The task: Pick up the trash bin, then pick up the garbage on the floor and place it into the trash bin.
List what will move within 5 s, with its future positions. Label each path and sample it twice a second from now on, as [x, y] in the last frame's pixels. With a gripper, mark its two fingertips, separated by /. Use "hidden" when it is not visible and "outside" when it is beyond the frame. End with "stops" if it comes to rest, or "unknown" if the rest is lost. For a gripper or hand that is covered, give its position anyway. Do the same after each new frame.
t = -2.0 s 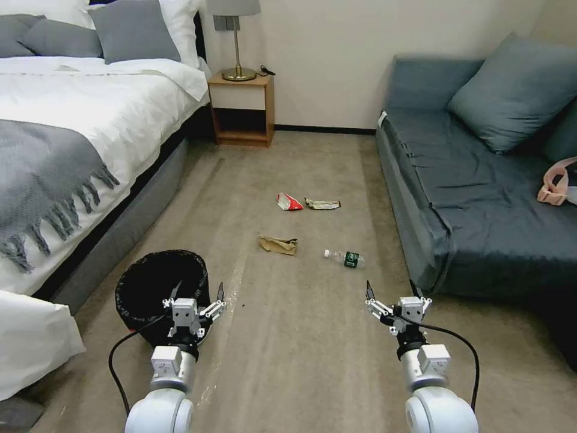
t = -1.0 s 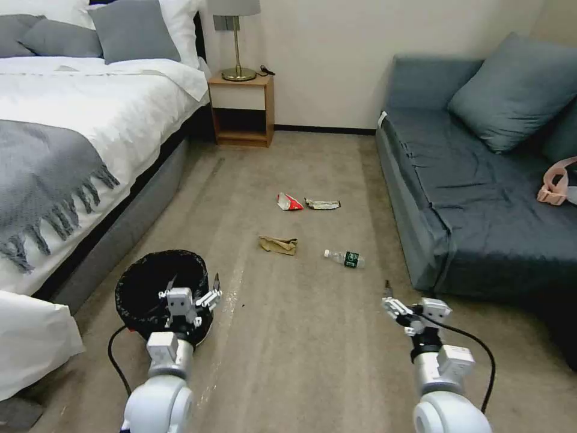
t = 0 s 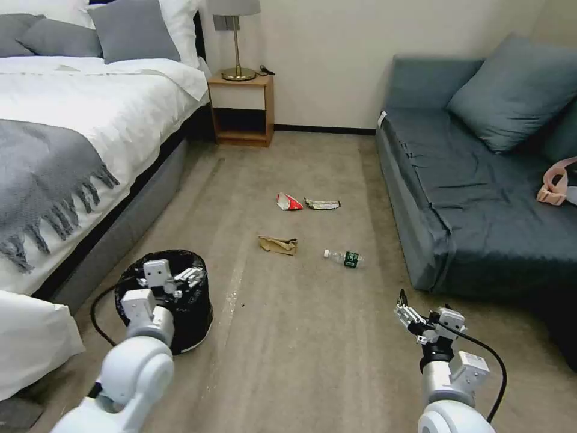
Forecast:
black lined trash bin: [164, 301] [164, 301] [164, 301] [164, 301] [164, 301] [164, 301] [163, 303] [154, 301] [145, 298] [139, 295] [144, 288]
robot's left gripper: [157, 266]/[198, 260] [105, 266]/[147, 257] [80, 277]/[122, 265] [101, 302]/[139, 291] [102, 311]/[139, 298] [110, 312]/[134, 303] [121, 306]/[126, 305] [110, 296]/[112, 296] [91, 293]/[93, 292] [90, 284]/[92, 284] [94, 276]/[95, 276]
robot's right gripper: [446, 307]/[403, 293] [442, 311]/[399, 296] [435, 313]/[393, 299] [437, 314]/[395, 300] [431, 315]/[389, 301] [428, 312]/[387, 299] [421, 314]/[381, 301] [418, 315]/[379, 302] [414, 321]/[375, 309] [408, 319]/[369, 308] [407, 319]/[368, 308]

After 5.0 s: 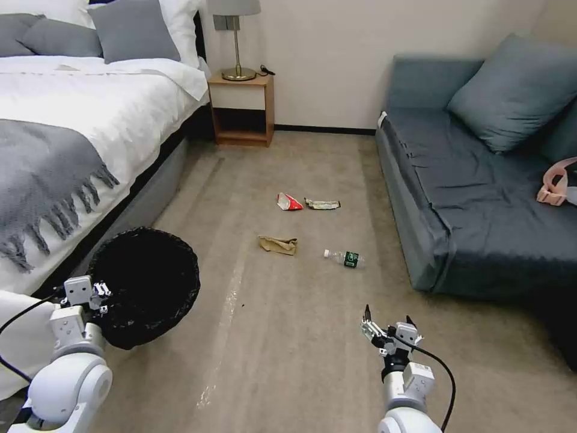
crumpled brown paper bag: [278, 245] [278, 246] [278, 250] [277, 259] [276, 268] [275, 281] [275, 297] [274, 315] [273, 334] [272, 353] [272, 356]
clear plastic bottle with green label: [345, 259] [345, 259] [347, 264] [348, 273] [350, 283] [352, 297] [356, 315] [361, 335] [364, 356] [369, 378] [371, 382]
robot's right gripper: [407, 319]/[368, 308] [406, 320]/[367, 310] [406, 318]/[368, 307] [406, 319]/[368, 309] [405, 321]/[367, 311] [404, 322]/[366, 312] [403, 323]/[365, 313] [402, 322]/[364, 313] [400, 323]/[363, 314] [390, 315]/[352, 310] [357, 316]/[321, 320]

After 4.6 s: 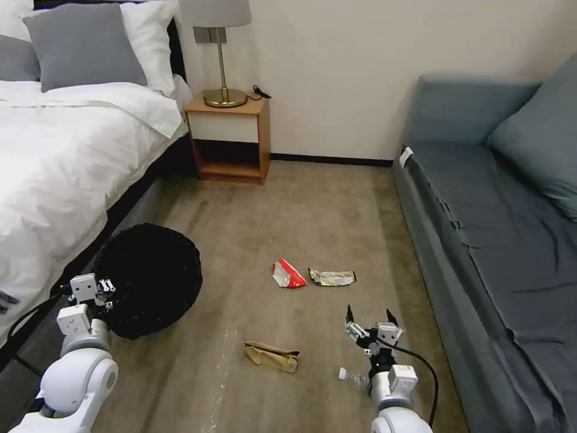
black lined trash bin: [148, 281] [149, 278] [150, 276] [149, 275] [148, 274] [150, 274] [153, 274] [156, 273] [160, 273] [157, 275] [157, 278]
robot's left gripper: [100, 272]/[101, 272] [94, 269]/[96, 269] [102, 266]/[104, 265] [99, 265]/[101, 265] [100, 265]/[102, 265] [99, 263]/[100, 263] [105, 264]/[107, 264] [105, 267]/[106, 267] [111, 262]/[113, 262] [108, 265]/[109, 265] [106, 269]/[107, 269]
robot's right gripper: [385, 314]/[348, 310] [356, 315]/[321, 321] [353, 301]/[319, 309] [356, 282]/[325, 294] [346, 260]/[318, 274] [309, 276]/[284, 294] [283, 311]/[261, 334] [264, 335]/[243, 363] [274, 336]/[255, 362] [276, 341]/[263, 360] [271, 353]/[268, 358]

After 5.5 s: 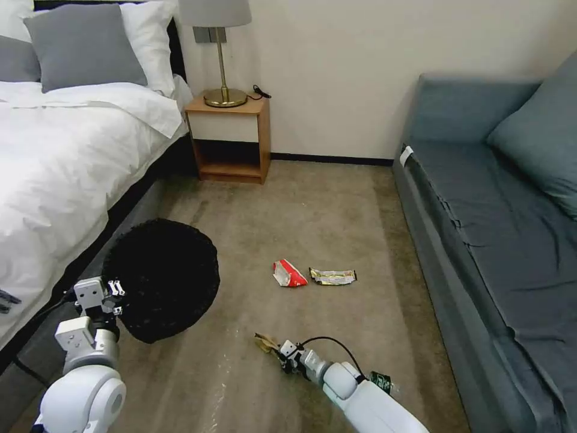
black lined trash bin: [160, 280] [162, 280] [163, 280] [166, 281] [173, 278] [183, 282] [188, 283] [186, 285] [181, 285] [177, 283] [175, 281]
crumpled brown paper bag: [275, 351] [282, 300] [289, 249] [254, 218] [210, 237] [197, 263] [197, 281] [193, 300] [188, 303] [184, 302] [182, 301]
robot's left gripper: [110, 271]/[112, 271] [109, 272]/[111, 271] [115, 272]/[116, 272] [118, 274]/[120, 273] [125, 271]/[126, 271] [139, 273]/[140, 273] [143, 274]/[145, 274] [141, 276]/[142, 276] [133, 277]/[135, 277] [131, 274]/[132, 273] [126, 271]/[128, 271]
robot's right gripper: [277, 346]/[277, 347] [298, 292]/[298, 292] [302, 238]/[302, 238] [248, 214]/[248, 214] [204, 235]/[204, 235] [196, 260]/[195, 260] [205, 264]/[194, 268] [216, 259]/[188, 270] [246, 255]/[216, 267] [294, 271]/[267, 288] [342, 302]/[320, 325]

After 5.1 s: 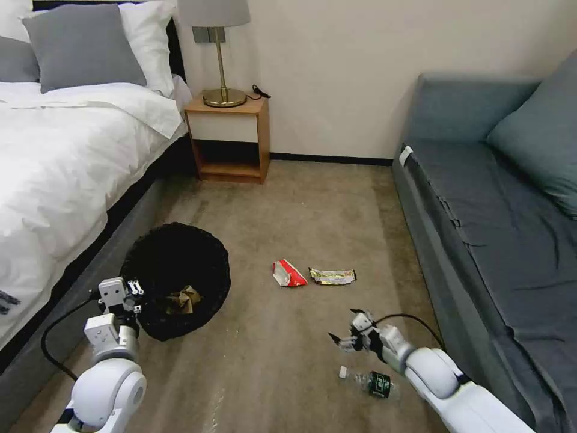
black lined trash bin: [175, 281] [177, 282] [178, 284] [179, 285] [179, 285] [180, 286] [180, 286] [180, 288] [183, 290] stops
crumpled brown paper bag: [182, 300] [184, 302] [185, 303] [186, 304] [187, 304] [187, 305] [188, 305] [188, 306] [190, 308] stops
clear plastic bottle with green label: [371, 382] [371, 382] [371, 382] [371, 382] [369, 382] [366, 380] [363, 372] [355, 339] [341, 282] [329, 234] [278, 225]
robot's left gripper: [129, 272]/[131, 271] [132, 273]/[133, 273] [133, 274]/[134, 273] [133, 276]/[134, 275] [134, 276]/[136, 276] [136, 277]/[137, 276] [136, 277]/[137, 277] [136, 279]/[138, 278] [139, 280]/[140, 280] stops
robot's right gripper: [353, 311]/[331, 335] [371, 343]/[349, 369] [376, 363]/[356, 391] [384, 371]/[365, 398] [384, 371]/[366, 397] [374, 377]/[367, 388] [369, 380]/[365, 385] [360, 342]/[356, 346] [344, 284]/[340, 288] [335, 236]/[331, 239] [284, 226]/[279, 229]

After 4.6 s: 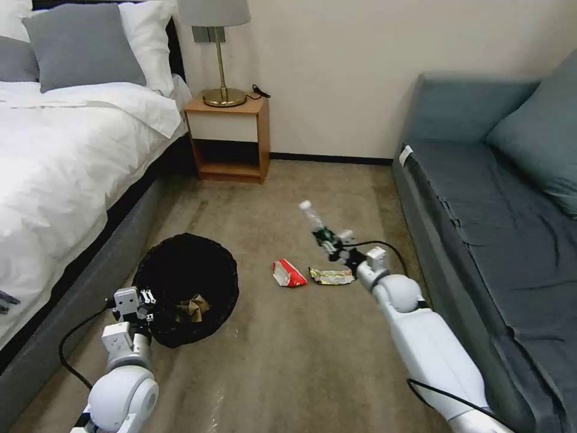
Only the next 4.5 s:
clear plastic bottle with green label: [320, 229] [268, 224] [225, 244] [209, 268] [211, 281] [210, 288] [201, 293] [189, 293] [184, 291] [180, 289]
robot's left gripper: [142, 281]/[143, 281] [142, 283]/[143, 282] [142, 284]/[143, 284] [151, 285]/[152, 285] [155, 284]/[156, 284] [151, 283]/[152, 283] [152, 285]/[153, 285] [148, 286]/[149, 285] [146, 285]/[147, 284] [139, 283]/[140, 283]
robot's right gripper: [323, 232]/[318, 235] [275, 227]/[270, 229] [224, 251]/[218, 254] [209, 274]/[203, 279] [216, 288]/[211, 292] [221, 285]/[207, 297] [232, 281]/[203, 303] [247, 261]/[215, 278] [293, 253]/[263, 264] [351, 264]/[321, 266]

